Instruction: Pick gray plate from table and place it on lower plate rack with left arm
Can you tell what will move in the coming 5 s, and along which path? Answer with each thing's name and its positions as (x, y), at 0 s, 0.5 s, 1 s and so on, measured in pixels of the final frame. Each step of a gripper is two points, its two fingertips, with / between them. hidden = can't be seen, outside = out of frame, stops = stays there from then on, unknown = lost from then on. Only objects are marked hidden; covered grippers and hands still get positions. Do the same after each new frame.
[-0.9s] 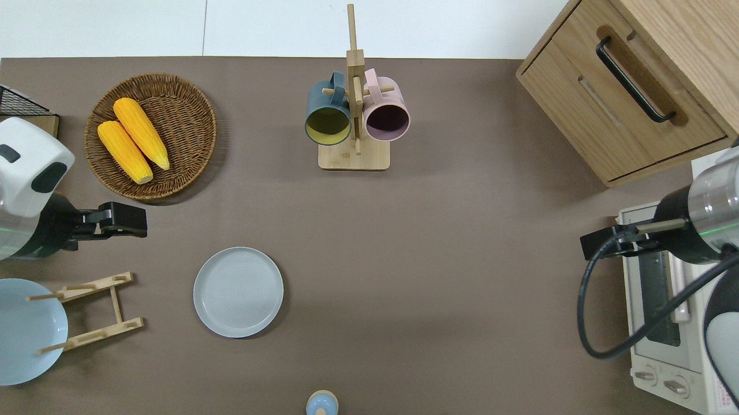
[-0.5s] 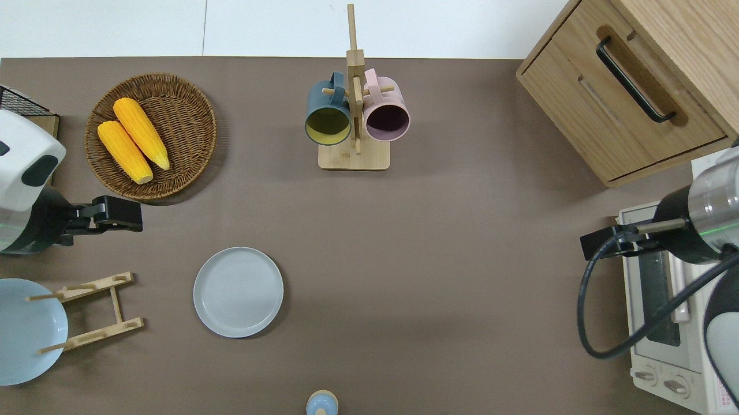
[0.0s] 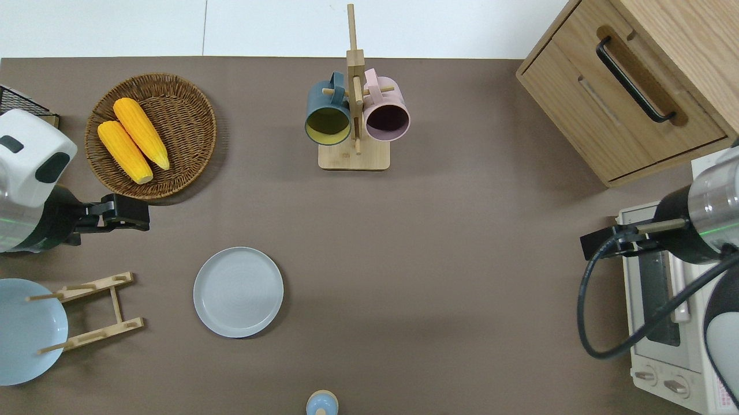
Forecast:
gray plate: (238, 292) (238, 292) (238, 292) (238, 292) (239, 291) (240, 290) (241, 288) (238, 269) (233, 259) (154, 278) (95, 299)
robot's left gripper: (145, 225)/(82, 239) (157, 228)/(97, 241) (178, 243)/(125, 255) (197, 279)/(150, 290) (213, 292)/(170, 302) (214, 292)/(182, 300) (203, 296)/(200, 297) (199, 287)/(197, 287) (183, 271)/(181, 271) (106, 284)/(104, 284) (34, 305)/(32, 305)

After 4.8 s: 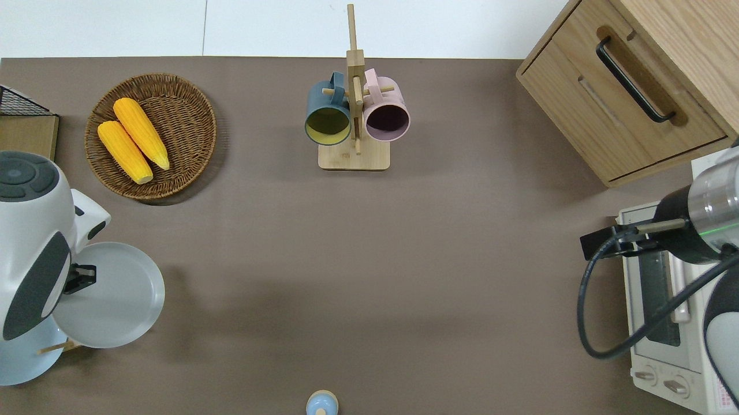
gray plate: (107, 295) (77, 305) (66, 313) (72, 313) (76, 311) stops
robot's left gripper: (54, 299)/(52, 299) (8, 315)/(6, 315) (4, 319)/(2, 319) (27, 318)/(25, 318) (28, 317)/(26, 317) (30, 316)/(28, 317) (57, 310)/(34, 313) (120, 275)/(64, 293) (158, 258)/(105, 279) (184, 231)/(126, 251) (180, 215)/(121, 235)

